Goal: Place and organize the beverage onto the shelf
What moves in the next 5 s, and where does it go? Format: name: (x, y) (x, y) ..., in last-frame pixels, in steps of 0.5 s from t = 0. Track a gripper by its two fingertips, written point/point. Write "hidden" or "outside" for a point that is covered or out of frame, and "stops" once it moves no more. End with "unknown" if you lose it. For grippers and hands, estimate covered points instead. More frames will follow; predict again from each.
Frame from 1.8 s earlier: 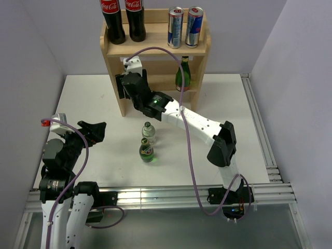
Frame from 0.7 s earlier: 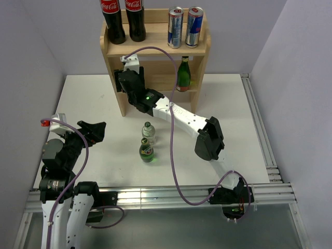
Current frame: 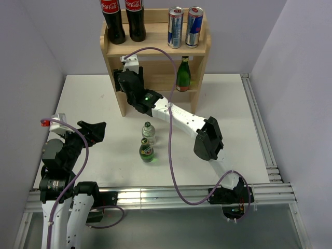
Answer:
robot's left gripper: (88, 127)/(104, 122) (89, 127)/(104, 122) (88, 127)/(104, 122) (88, 127)/(104, 122) (88, 127)/(104, 122) (88, 127)/(104, 122) (95, 126)/(110, 123) (101, 128)/(115, 125) (98, 127)/(113, 125) stops
robot's right gripper: (119, 79)/(134, 77) (116, 75)/(134, 74) (117, 83)/(136, 81) (115, 90)/(134, 87) (120, 101)/(141, 97) (131, 127)/(152, 121) (146, 168)/(164, 161) (153, 168)/(171, 162) (142, 158)/(159, 153) (132, 157)/(149, 151) (132, 154)/(149, 149)

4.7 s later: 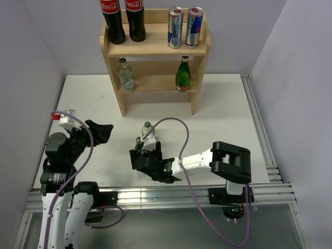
green Perrier bottle: (142, 150) (142, 149) (146, 149) (154, 146) (156, 112) (155, 91) (159, 81) (161, 78) (165, 76) (172, 74) (173, 74)
green bottle with red label: (183, 75) (183, 75) (183, 75) (183, 75) (183, 75) (183, 75) (183, 75) (183, 75) (185, 75) (190, 74) (191, 74)
robot's right gripper: (133, 156)/(150, 151) (134, 152)/(148, 149) (139, 152)/(153, 149) (146, 146)/(161, 143) (147, 113)/(163, 111) (149, 89)/(166, 88) (153, 83)/(169, 82) (155, 79)/(171, 79) (159, 80)/(174, 80) (166, 77)/(181, 78) (166, 77)/(181, 78)

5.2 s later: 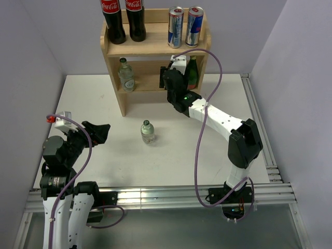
robot's right gripper: (166, 77)/(181, 78) (164, 77)/(181, 78) (163, 77)/(181, 78) (164, 76)/(182, 78) (165, 79)/(183, 81) (149, 130)/(168, 125) (143, 152)/(159, 145) (135, 137)/(152, 133) (139, 135)/(156, 131) (140, 129)/(153, 128) (145, 124)/(159, 121)

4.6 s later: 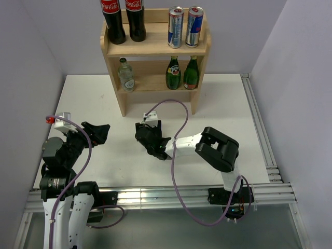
robot's right gripper: (140, 129)/(153, 128) (144, 116)/(158, 114) (146, 96)/(161, 94) (146, 89)/(162, 87) (144, 81)/(159, 80) (138, 79)/(153, 78) (136, 77)/(151, 76) (136, 77)/(151, 76) (137, 77)/(151, 76) (137, 75)/(152, 74) (136, 73)/(155, 73)

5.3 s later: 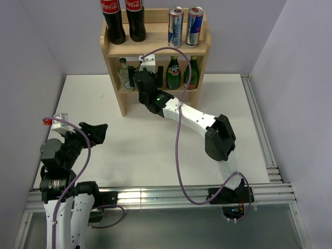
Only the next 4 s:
robot's right gripper: (137, 74)/(156, 74) (138, 77)/(157, 77) (137, 81)/(156, 79) (138, 84)/(157, 82) (137, 92)/(156, 89) (152, 128)/(173, 125) (190, 125)/(210, 125) (188, 129)/(209, 126) (187, 130)/(207, 126)

